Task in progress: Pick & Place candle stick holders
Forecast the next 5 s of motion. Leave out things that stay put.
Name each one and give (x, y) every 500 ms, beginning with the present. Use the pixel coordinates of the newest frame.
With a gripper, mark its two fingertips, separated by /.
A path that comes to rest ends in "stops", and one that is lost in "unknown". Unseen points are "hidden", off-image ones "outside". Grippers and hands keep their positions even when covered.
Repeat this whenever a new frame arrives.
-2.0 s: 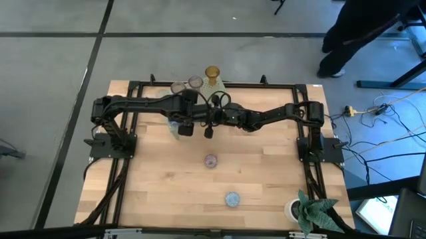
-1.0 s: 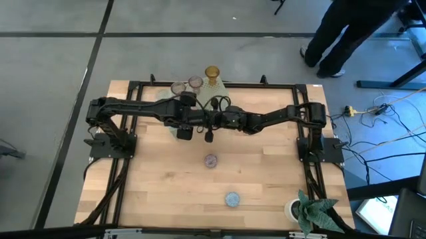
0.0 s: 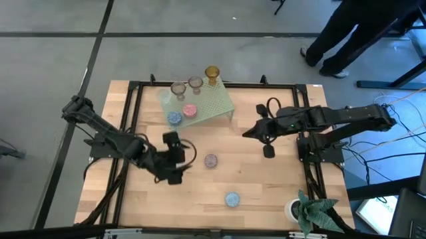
purple glass candle holder: (210, 161) (210, 161) (210, 161) (210, 161) (210, 161) (210, 161) (211, 162) (212, 163) (221, 159) (226, 135) (222, 113)
robot's left gripper: (190, 145)/(192, 162) (195, 158)/(197, 173) (194, 158)/(196, 173) (196, 155)/(199, 170) (208, 154)/(212, 168) (210, 154)/(214, 168) (209, 155)/(213, 168) (210, 157)/(213, 168) (222, 154)/(225, 167) (225, 130)/(228, 143) (220, 109)/(226, 121)
robot's right gripper: (242, 135)/(242, 134) (240, 138)/(240, 136) (239, 152)/(237, 142) (237, 166)/(234, 153) (239, 171)/(235, 158) (239, 171)/(235, 158) (239, 171)/(235, 158) (239, 171)/(235, 158) (241, 168)/(239, 156) (249, 167)/(248, 154) (258, 164)/(257, 151)

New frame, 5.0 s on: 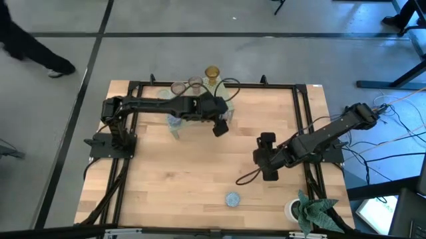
purple glass candle holder: (222, 113) (215, 106) (214, 104) (214, 104) hidden hidden hidden (212, 104) stops
robot's left gripper: (220, 109)/(226, 121) (213, 100)/(220, 111) (212, 96)/(218, 108) (214, 93)/(221, 106) (219, 99)/(222, 108) (223, 104)/(224, 105) (224, 104)/(224, 104) (205, 102)/(205, 102) (194, 131)/(194, 131) (193, 139)/(193, 139) (193, 141)/(193, 141)
robot's right gripper: (258, 164)/(257, 151) (256, 160)/(257, 147) (255, 160)/(256, 147) (255, 160)/(255, 147) (250, 162)/(250, 149) (250, 162)/(250, 149) (249, 162)/(249, 149) (241, 158)/(242, 145) (229, 125)/(233, 118) (220, 104)/(220, 104) (217, 98)/(217, 98)

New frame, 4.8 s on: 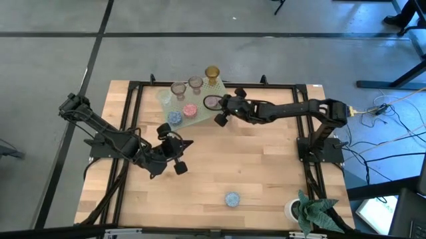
robot's left gripper: (193, 141)/(193, 141) (193, 141)/(193, 141) (193, 141)/(193, 141) (194, 144)/(194, 144) (196, 137)/(197, 140) (195, 138)/(197, 144) (195, 143)/(196, 150) stops
robot's right gripper: (219, 102)/(219, 101) (213, 103)/(213, 103) (219, 106)/(219, 106) (234, 155)/(232, 149) (238, 198)/(233, 186) (234, 207)/(230, 193) (232, 209)/(228, 195) (232, 210)/(227, 197) stops

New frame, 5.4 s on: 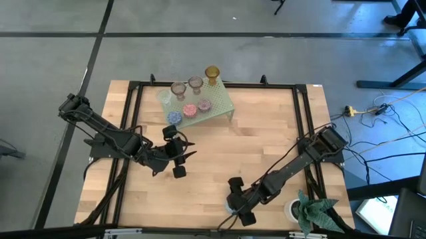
light blue glass candle holder: (232, 206) (228, 192) (227, 187) (227, 187) (227, 187) (227, 187) (227, 187) (227, 187) (225, 187) (223, 185) (226, 178)
robot's right gripper: (233, 213)/(229, 198) (227, 196)/(225, 182) (226, 194)/(223, 180) (226, 195)/(223, 181) (227, 194)/(224, 181) (226, 196)/(223, 178) (228, 197)/(225, 179) (229, 195)/(227, 178) (226, 196)/(225, 181) (224, 192)/(223, 178) (223, 191)/(222, 178)

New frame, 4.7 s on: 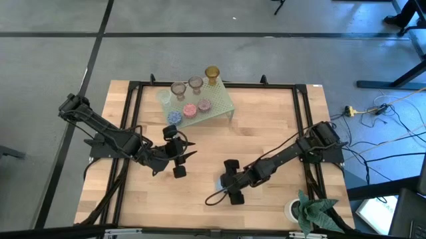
light blue glass candle holder: (223, 184) (228, 174) (234, 151) hidden (226, 100) (220, 100) stops
robot's left gripper: (195, 144)/(197, 151) (195, 144)/(197, 151) (195, 147)/(197, 154) (196, 150)/(197, 156) (196, 152)/(197, 159) (196, 152)/(197, 159) (196, 152)/(197, 159) (196, 154)/(197, 160) (196, 154)/(197, 160) (196, 151)/(197, 157) (168, 131)/(169, 138)
robot's right gripper: (224, 191)/(223, 178) (225, 187)/(224, 173) (235, 158)/(234, 144) (239, 122)/(240, 108) (223, 106)/(225, 93) (219, 107)/(221, 95) (220, 106)/(222, 94) (220, 108)/(222, 93) (219, 108)/(221, 93) (230, 115)/(232, 97) (251, 138)/(251, 119)

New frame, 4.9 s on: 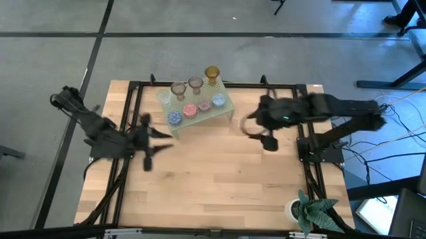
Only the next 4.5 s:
robot's left gripper: (177, 139)/(177, 146) (169, 134)/(169, 141) (167, 124)/(167, 130) (162, 125)/(163, 131) (164, 129)/(164, 135) (167, 128)/(167, 135) stops
robot's right gripper: (248, 136)/(247, 117) (262, 141)/(260, 123) (271, 141)/(269, 124) (272, 141)/(271, 124) (275, 141)/(274, 124) (272, 142)/(272, 125) (269, 144)/(268, 127) stops

